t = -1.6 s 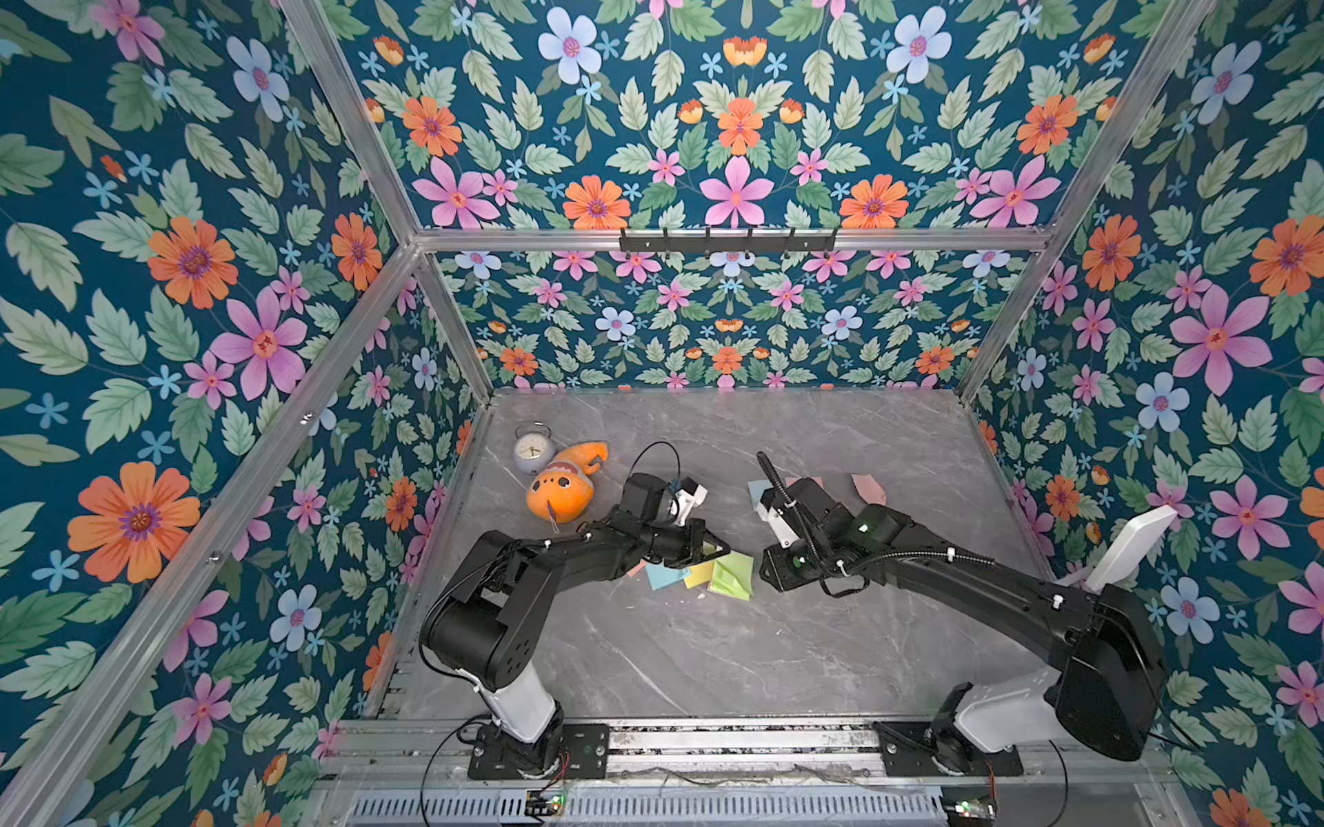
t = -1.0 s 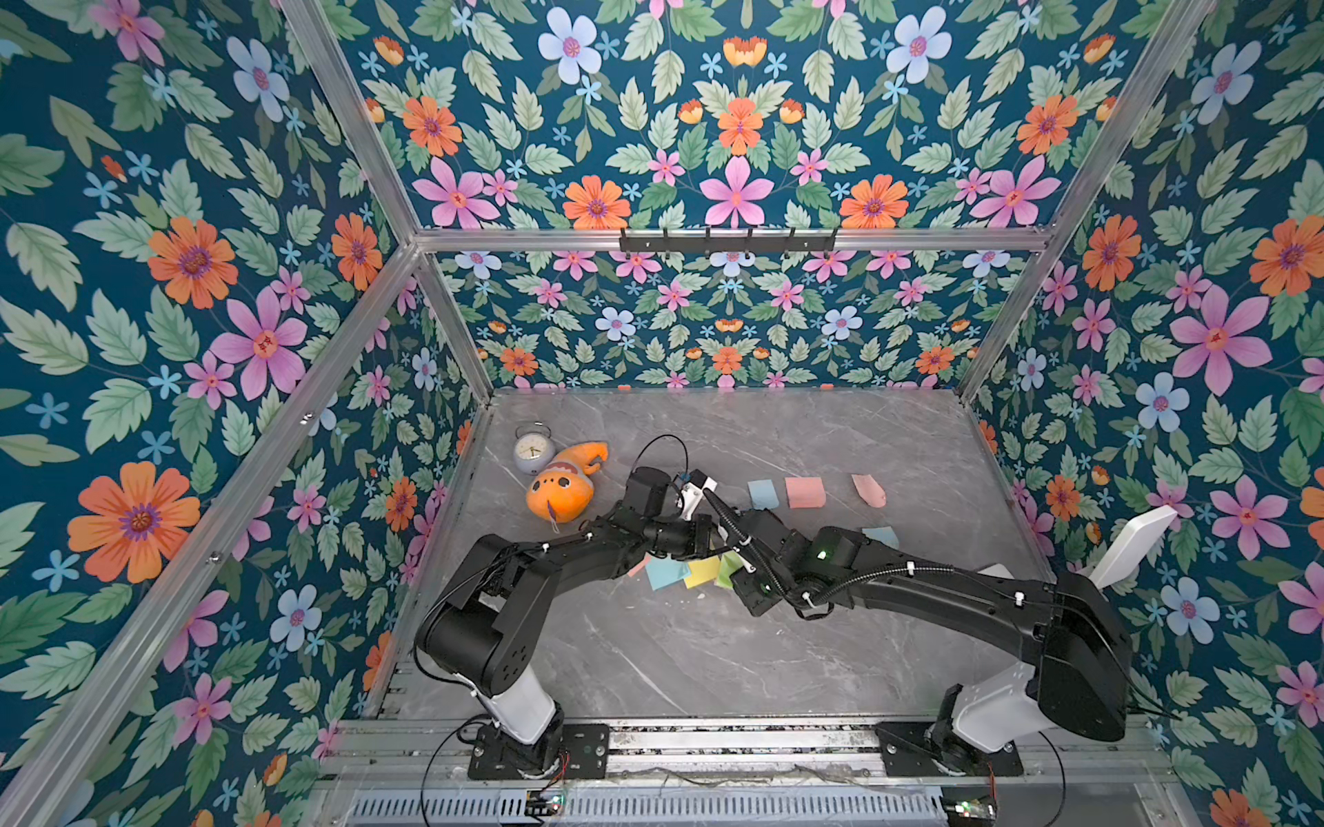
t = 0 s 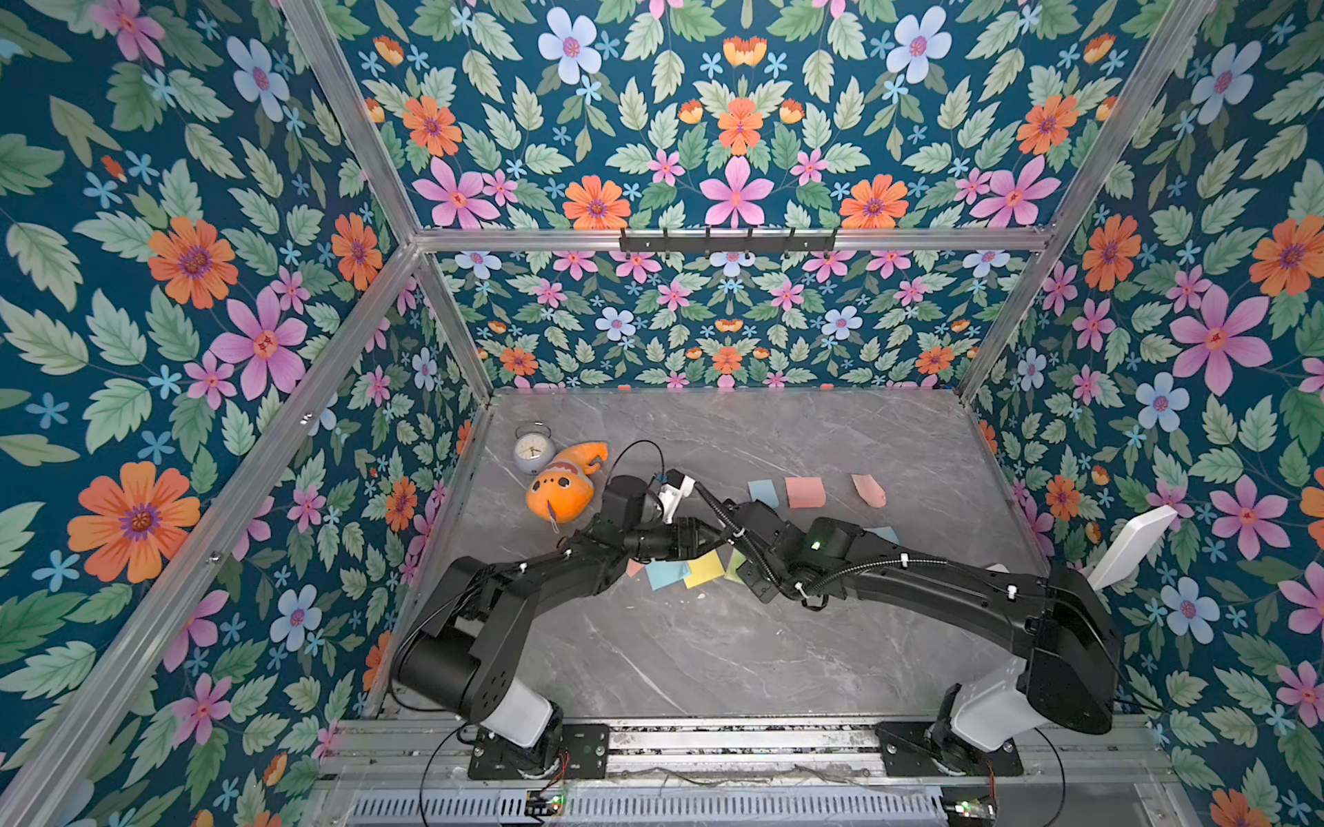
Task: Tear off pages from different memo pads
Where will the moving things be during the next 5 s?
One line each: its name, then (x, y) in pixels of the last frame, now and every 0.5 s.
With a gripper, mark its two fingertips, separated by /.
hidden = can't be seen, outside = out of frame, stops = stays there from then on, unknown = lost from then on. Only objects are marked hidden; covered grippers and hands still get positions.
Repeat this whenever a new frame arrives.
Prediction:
green memo pad: (741, 562) (740, 561) (739, 561) (747, 554) (748, 553) (747, 553) (747, 546) (739, 530) (740, 536) (741, 536) (729, 525)
green memo page: (741, 562) (740, 561) (739, 561) (748, 553) (749, 552) (747, 553) (747, 544) (739, 530) (740, 536) (768, 509) hidden
robot's left gripper: (716, 541)/(728, 539) (728, 543)/(745, 556) (744, 552)/(745, 553) (747, 549)/(747, 549) (750, 546)/(750, 546) (750, 547)/(750, 548) (738, 541)/(738, 541) (735, 527)/(735, 527) (740, 529)/(740, 530) (735, 535)/(735, 535) (727, 522)/(727, 522)
robot's right gripper: (758, 560)/(758, 560) (766, 550)/(766, 549) (762, 554)/(762, 554) (781, 554)/(792, 538) (765, 581)/(778, 560) (752, 554)/(758, 548) (792, 526)/(793, 526) (760, 554)/(776, 538) (741, 529)/(745, 525) (785, 511)/(785, 511) (863, 544)/(863, 544)

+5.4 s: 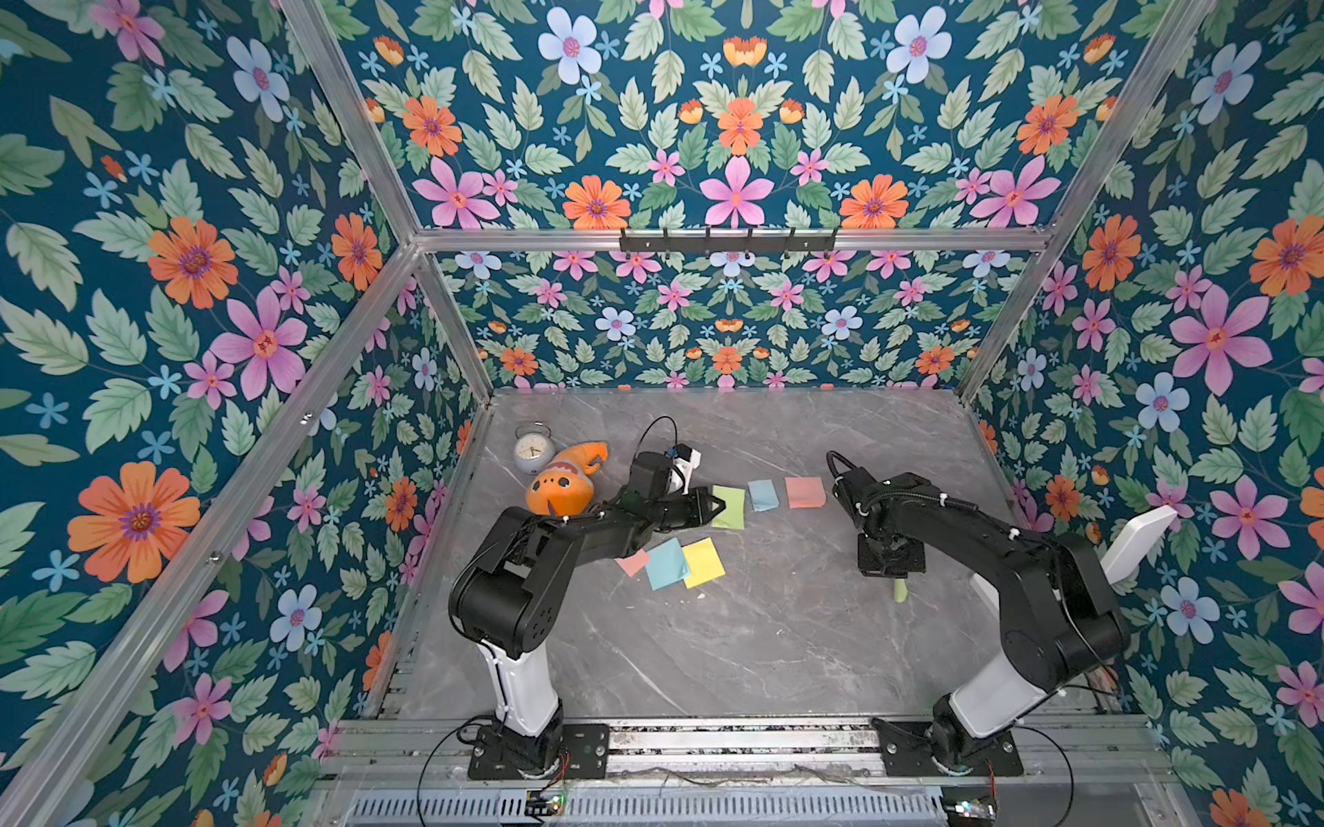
yellow memo pad: (701, 562) (701, 562) (701, 562) (701, 562) (701, 562) (701, 562) (701, 564) (685, 564) (676, 564) (665, 567) (665, 570)
pink memo pad: (627, 554) (627, 554) (627, 554) (627, 554) (627, 554) hidden hidden hidden hidden (600, 542) hidden
robot's left gripper: (724, 505)/(724, 505) (710, 498)/(711, 498) (716, 494)/(716, 494) (693, 487)/(710, 484) (681, 516)/(702, 517) (672, 568)/(693, 566) (696, 553)/(715, 552) (683, 567)/(702, 565) (669, 568)/(688, 565) (657, 575)/(676, 571) (647, 579)/(666, 575)
robot's right gripper: (895, 572)/(895, 572) (858, 570)/(886, 571) (844, 548)/(871, 549) (823, 550)/(849, 548) (777, 544)/(801, 540) (726, 556)/(746, 555) (715, 551)/(735, 553) (721, 551)/(740, 553) (712, 555)/(732, 559) (687, 557)/(706, 561) (668, 545)/(687, 548)

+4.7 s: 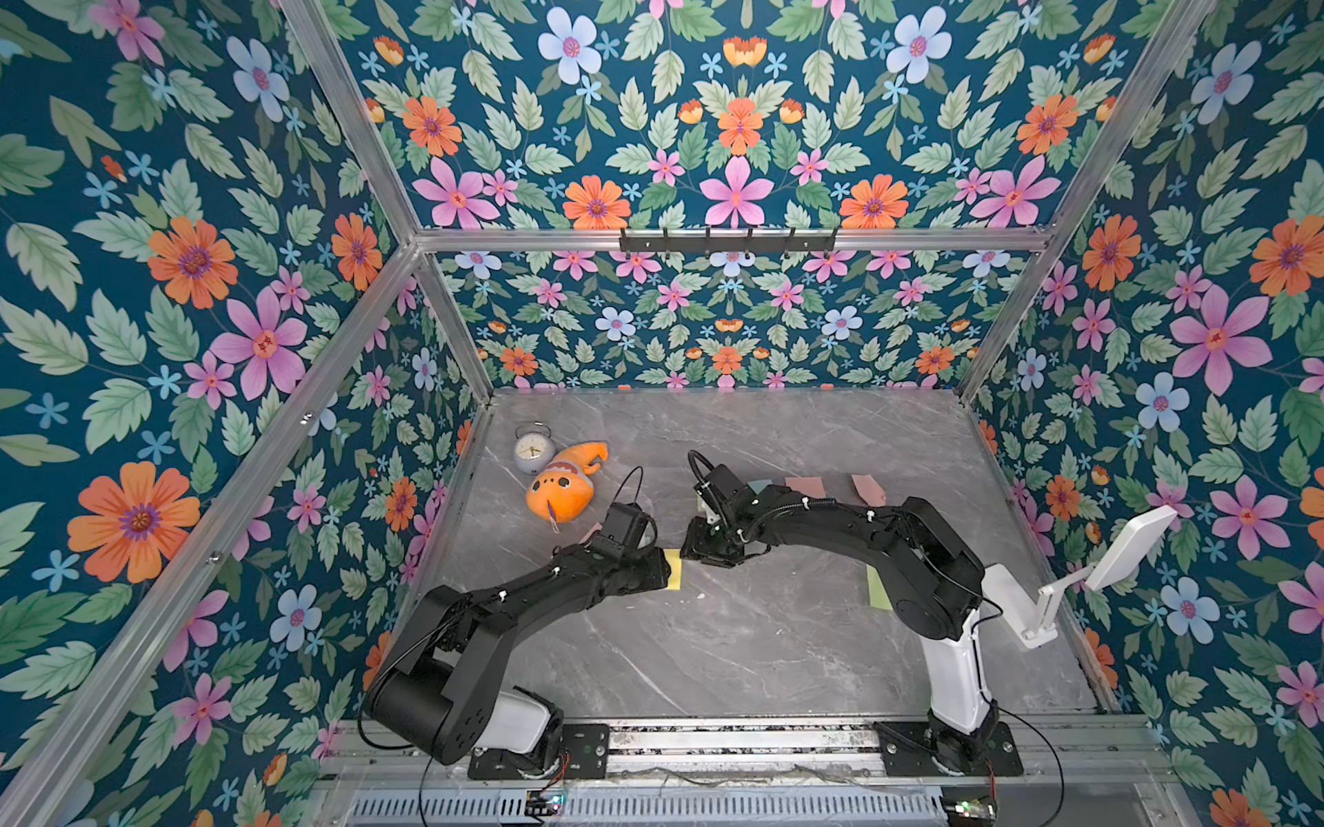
yellow memo pad: (662, 569) (667, 570) (672, 572) (704, 585) (725, 595) (729, 587) (733, 582) (730, 580) (723, 575) (721, 567) (722, 561)
robot's left gripper: (649, 575)/(669, 572) (650, 578)/(667, 574) (655, 573)/(670, 570) (674, 574)/(691, 571) (697, 609)/(713, 608) (706, 579)/(719, 577) (671, 564)/(689, 563) (700, 594)/(717, 591) (705, 580)/(722, 578) (692, 567)/(715, 561) (698, 558)/(717, 548)
robot's right gripper: (679, 553)/(698, 557) (666, 549)/(680, 551) (673, 551)/(674, 551) (737, 584)/(741, 587) (746, 572)/(767, 581) (723, 602)/(743, 606) (748, 574)/(768, 583) (741, 580)/(758, 586) (741, 580)/(742, 580) (738, 573)/(739, 573) (740, 567)/(740, 567)

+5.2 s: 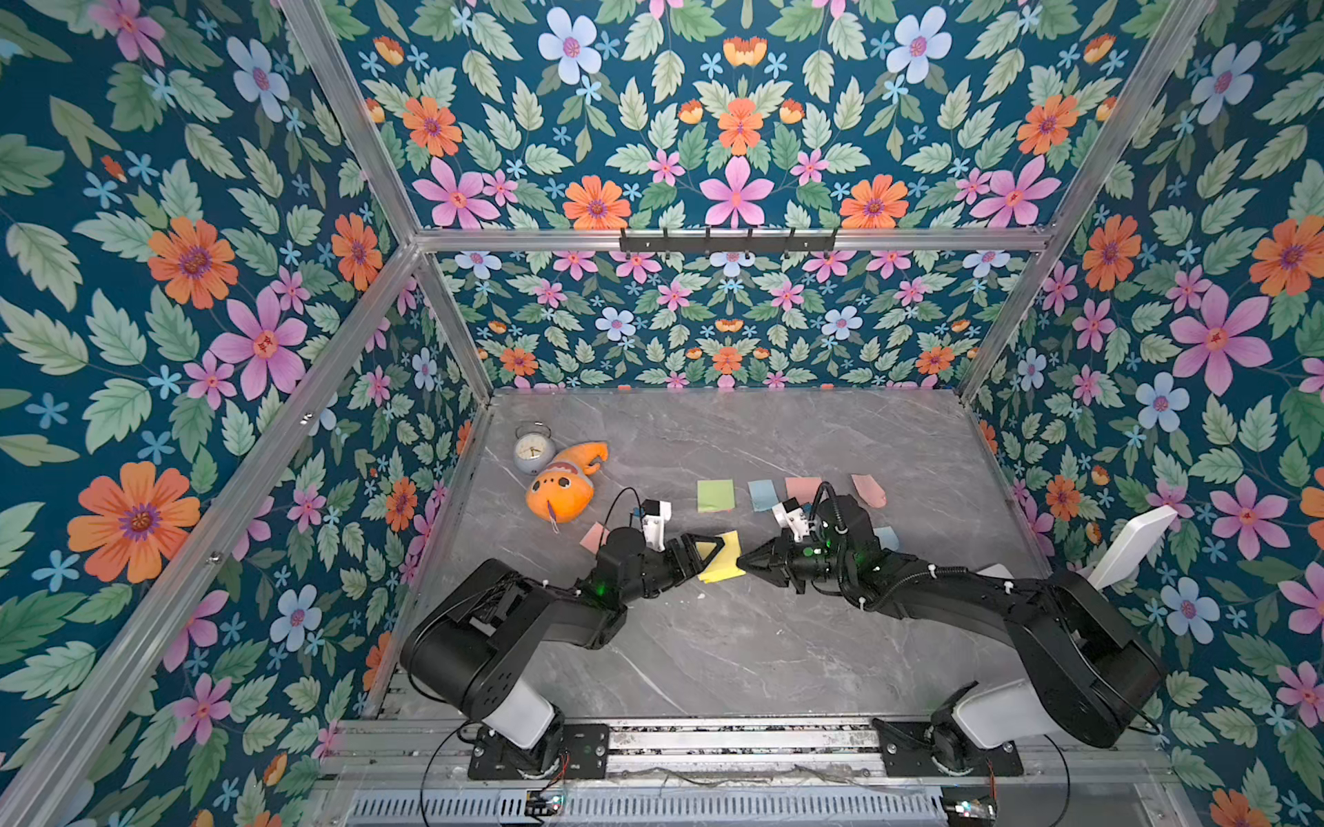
robot's left gripper: (706, 552)/(721, 542) (718, 525)/(723, 521) (723, 527)/(728, 524) (721, 526)/(721, 526) (728, 541)/(728, 541) (733, 545)/(733, 545) stops
robot's right gripper: (736, 562)/(736, 562) (739, 561)/(739, 561) (742, 565)/(742, 565) (741, 560)/(746, 565) (737, 582)/(758, 569) (735, 593)/(756, 575) (735, 589)/(755, 571) (735, 586)/(752, 572) (737, 582)/(747, 575) (736, 583)/(736, 583) (725, 596)/(742, 582)

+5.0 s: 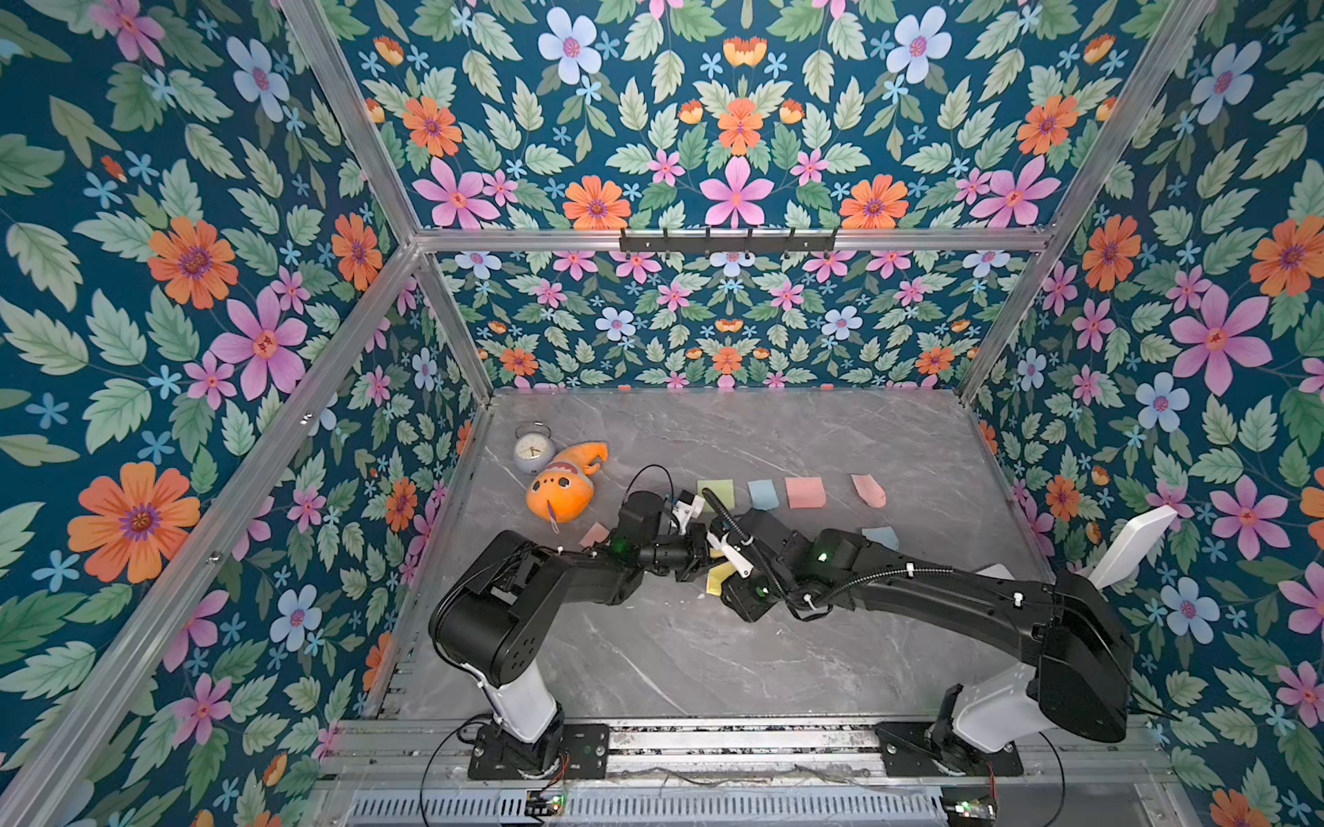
robot's right gripper: (724, 597)/(741, 582) (720, 588)/(739, 571) (713, 591)/(730, 576) (724, 580)/(729, 576) (701, 591)/(721, 575) (709, 583)/(723, 573) (710, 581)/(715, 578) (704, 584)/(710, 582) (702, 585)/(703, 584) (715, 585)/(727, 579) (731, 598)/(742, 588)

